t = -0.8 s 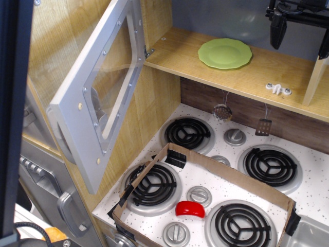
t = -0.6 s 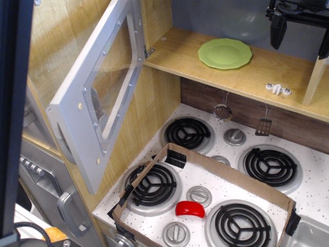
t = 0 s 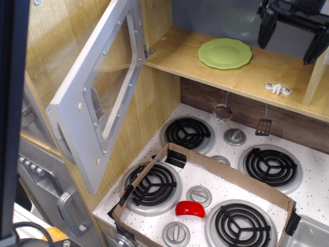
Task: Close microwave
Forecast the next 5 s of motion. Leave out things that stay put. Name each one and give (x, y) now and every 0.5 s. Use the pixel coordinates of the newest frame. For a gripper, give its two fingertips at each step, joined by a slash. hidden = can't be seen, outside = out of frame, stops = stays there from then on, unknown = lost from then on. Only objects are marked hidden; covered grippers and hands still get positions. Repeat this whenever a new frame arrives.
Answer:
grey microwave door with window: (104, 81) (104, 81) (104, 81) (104, 81) (104, 81) (106, 82) (114, 83) (154, 85) (205, 61) (227, 47) (228, 45)
black two-finger gripper: (262, 48)/(306, 64) (253, 5)/(300, 23) (199, 3)/(231, 19) (145, 2)/(163, 16) (90, 0)/(95, 12) (80, 14)/(83, 34) (76, 27)/(82, 51) (114, 19)/(127, 38) (171, 27)/(190, 45) (201, 30)/(222, 48) (210, 25)/(231, 45)

